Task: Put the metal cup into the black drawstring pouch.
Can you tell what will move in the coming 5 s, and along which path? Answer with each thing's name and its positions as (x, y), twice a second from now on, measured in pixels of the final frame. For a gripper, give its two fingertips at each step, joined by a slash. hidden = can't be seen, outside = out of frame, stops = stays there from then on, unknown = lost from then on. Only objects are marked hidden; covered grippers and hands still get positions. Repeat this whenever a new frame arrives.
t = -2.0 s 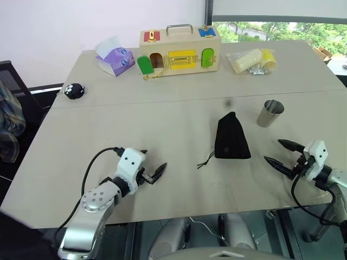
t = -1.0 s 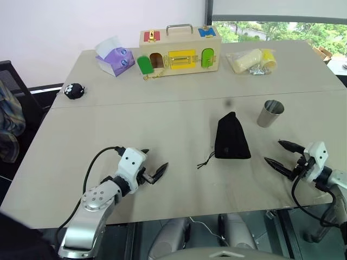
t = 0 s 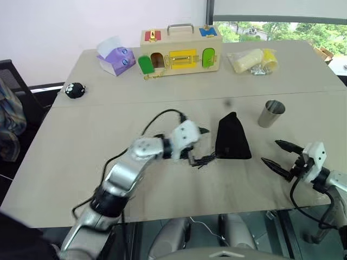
black drawstring pouch: (232, 138) (232, 138) (232, 138) (232, 134) (205, 105) (167, 111) (154, 119) (154, 119) (157, 119) (161, 113) (173, 87)
left gripper: (209, 131)/(218, 155) (226, 135)/(229, 158) (224, 138)/(229, 159) (224, 146)/(225, 150) (202, 115)/(205, 119) (173, 123)/(177, 125) (158, 130)/(165, 134) (145, 127)/(157, 137) (140, 125)/(151, 137) (148, 119)/(151, 123) (160, 86)/(163, 90)
right gripper: (274, 141)/(261, 158) (287, 154)/(268, 170) (286, 151)/(266, 167) (280, 161)/(264, 180) (278, 158)/(261, 177) (268, 151)/(254, 172) (264, 150)/(251, 170) (260, 149)/(247, 169) (259, 149)/(246, 170) (266, 138)/(251, 159) (287, 94)/(269, 119)

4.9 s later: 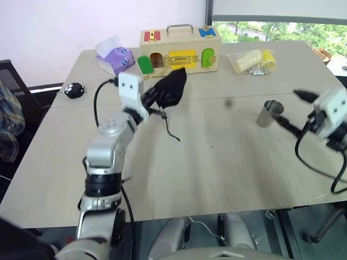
black drawstring pouch: (170, 88) (182, 84) (188, 90) (195, 91) (195, 91) (196, 97) (199, 91) (199, 94) (199, 97) (198, 100) (210, 108)
metal cup: (270, 113) (266, 109) (246, 88) (209, 96) (204, 94) hidden hidden (201, 97) (202, 98) (200, 100) (210, 103)
left gripper: (156, 88)/(159, 92) (174, 79)/(176, 83) (181, 85)/(182, 88) (190, 86)/(190, 91) (194, 88)/(195, 92) (201, 89)/(201, 93) (197, 90)/(197, 94) (193, 84)/(194, 88) (193, 85)/(194, 88) (192, 86)/(193, 90) (194, 95)/(195, 98)
right gripper: (293, 90)/(272, 115) (267, 102)/(256, 126) (256, 80)/(235, 98) (218, 86)/(199, 105) (205, 88)/(194, 103) (198, 96)/(191, 106) (201, 85)/(194, 98) (213, 93)/(203, 111) (197, 126)/(192, 131) (204, 126)/(201, 128) (215, 62)/(213, 67)

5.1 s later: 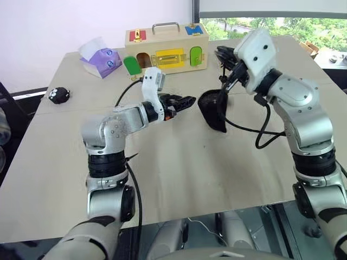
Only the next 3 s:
black drawstring pouch: (214, 109) (216, 112) (213, 117) (208, 120) (205, 116) (195, 120) (195, 121)
left gripper: (194, 97)/(196, 100) (208, 79)/(215, 90) (208, 80)/(213, 91) (206, 82)/(210, 92) (210, 90)/(213, 94) (201, 99)/(207, 105) (191, 99)/(204, 110)
right gripper: (217, 47)/(215, 52) (200, 55)/(197, 60) (196, 56)/(194, 61) (192, 57)/(190, 62) (198, 24)/(196, 30) (214, 2)/(213, 10) (223, 11)/(219, 19)

